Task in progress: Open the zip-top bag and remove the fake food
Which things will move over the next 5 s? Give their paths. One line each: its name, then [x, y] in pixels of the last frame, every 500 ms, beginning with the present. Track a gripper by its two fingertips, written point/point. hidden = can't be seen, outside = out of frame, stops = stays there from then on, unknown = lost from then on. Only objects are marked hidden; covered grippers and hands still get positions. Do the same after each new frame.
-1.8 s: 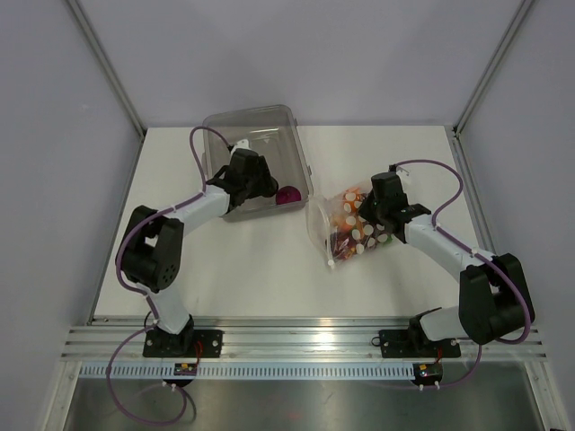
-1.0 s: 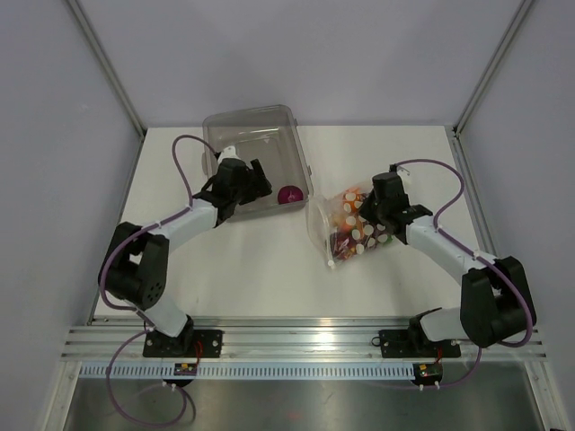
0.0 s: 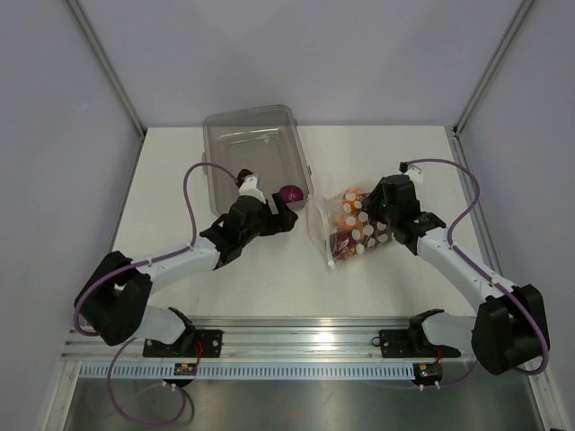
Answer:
dark red fake apple: [342, 245] [342, 245] [342, 245] [342, 245] [343, 246] [341, 246] [339, 245] [338, 245] [335, 244] [332, 241] [327, 236]
fake peach: [377, 233] [377, 233] [377, 233] [374, 233] [364, 233] [359, 231] [357, 230] [356, 230] stops
robot's left gripper: [273, 219]/[296, 216] [290, 226]/[310, 225] [304, 228]/[323, 228] [316, 229]/[335, 229] [322, 230]/[342, 230] [326, 230]/[347, 230] [328, 236]/[350, 235] [329, 239]/[351, 238] [327, 241]/[350, 240] [325, 241]/[346, 240] [321, 231]/[342, 230]
robot's right gripper: [364, 202]/[372, 206] [367, 202]/[378, 208] [370, 206]/[382, 213] [369, 215]/[383, 225] [363, 233]/[373, 240] [360, 238]/[368, 243] [361, 241]/[361, 241] [360, 240]/[360, 240] stops

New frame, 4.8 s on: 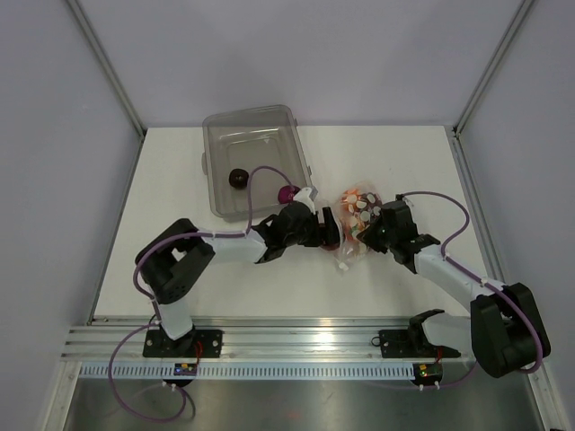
dark red fake apple: [330, 239] [322, 231] [299, 212] [280, 189] [273, 176] [269, 183] [285, 173] [278, 178] [282, 174] stops
robot's left gripper: [322, 236]/[343, 236] [310, 228]/[332, 228] [285, 212]/[306, 207] [265, 186]/[286, 176] [260, 179]/[281, 168] [255, 186]/[277, 175] [250, 185]/[275, 174] [246, 182]/[271, 170] [273, 214]/[295, 207] [292, 224]/[312, 221] [297, 234]/[317, 232]
robot's right gripper: [359, 236]/[359, 236] [361, 235]/[361, 235] [361, 235]/[361, 235] [362, 234]/[362, 234] [362, 234]/[362, 234] [362, 234]/[362, 234] [362, 235]/[362, 235] [367, 234]/[367, 234] [368, 214]/[374, 218] [367, 206]/[379, 213] [380, 204]/[398, 216]

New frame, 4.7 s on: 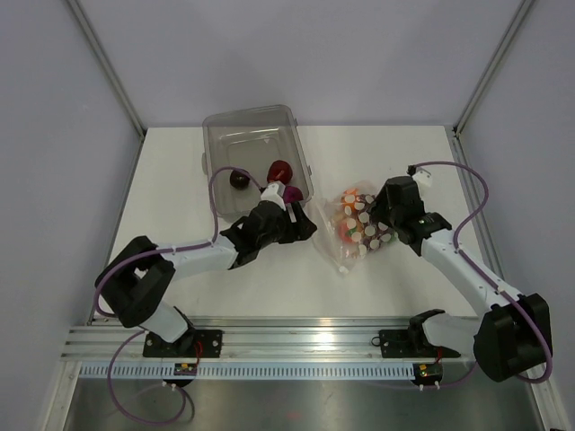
robot's left gripper: [296, 229]/[315, 227] [302, 229]/[321, 227] [308, 222]/[327, 221] [323, 216]/[344, 216] [328, 218]/[341, 218] [333, 217]/[337, 217] [333, 218]/[335, 218] [335, 218]/[335, 218] [330, 211]/[330, 211] [333, 197]/[344, 197] [315, 208]/[333, 207]
robot's right gripper: [372, 205]/[386, 213] [386, 207]/[403, 221] [386, 216]/[399, 234] [388, 218]/[396, 231] [390, 220]/[396, 231] [393, 219]/[400, 232] [398, 223]/[401, 228] [400, 225]/[400, 225] [413, 225]/[413, 225] [416, 225]/[418, 230] [415, 223]/[417, 228]

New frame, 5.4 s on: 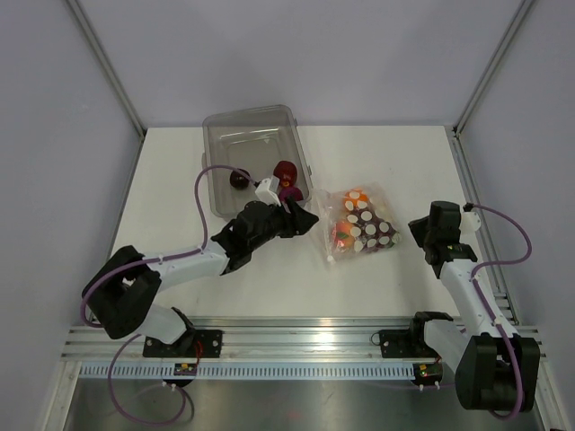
fake peach: [343, 235] [343, 235] [343, 235] [343, 235] [344, 235] [345, 236] [344, 240] [344, 240] [343, 240] [332, 235] [314, 222]
robot's left gripper: [304, 219]/[317, 217] [305, 224]/[307, 224] [311, 219]/[314, 219] [315, 226]/[324, 225] [321, 228]/[335, 226] [328, 231]/[346, 230] [332, 233]/[352, 232] [335, 236]/[354, 235] [336, 236]/[352, 235] [326, 230]/[344, 229] [304, 220]/[322, 217]
robot's right gripper: [413, 222]/[416, 228] [413, 208]/[416, 213] [406, 203]/[409, 207] [399, 206]/[402, 211] [390, 209]/[394, 214] [387, 211]/[390, 216] [383, 210]/[386, 214] stops

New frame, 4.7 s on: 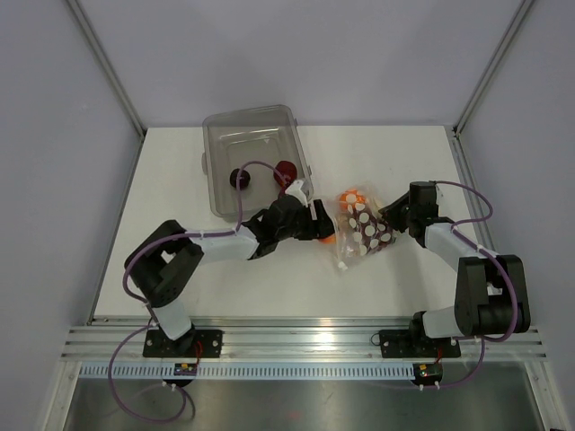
fake peach: [326, 233] [305, 215] [282, 200] [259, 190] [257, 188] [259, 189] [262, 193] [266, 196] stops
robot's left gripper: [319, 228]/[337, 227] [293, 214]/[311, 211] [269, 200]/[287, 194] [246, 191]/[265, 183] [248, 187]/[266, 178] [246, 189]/[265, 181] [242, 188]/[266, 177] [238, 187]/[259, 176] [269, 211]/[282, 205] [292, 219]/[300, 217] [305, 230]/[311, 228]

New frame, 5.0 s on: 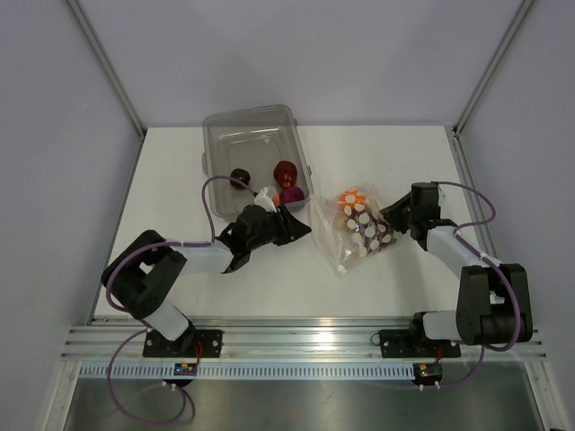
robot's left gripper: [304, 230]/[310, 229] [316, 228]/[322, 226] [325, 224]/[333, 222] [328, 225]/[340, 222] [330, 221]/[344, 218] [326, 220]/[342, 216] [322, 219]/[340, 215] [326, 218]/[335, 216] [320, 222]/[329, 221] [316, 219]/[336, 218] [319, 215]/[340, 212]

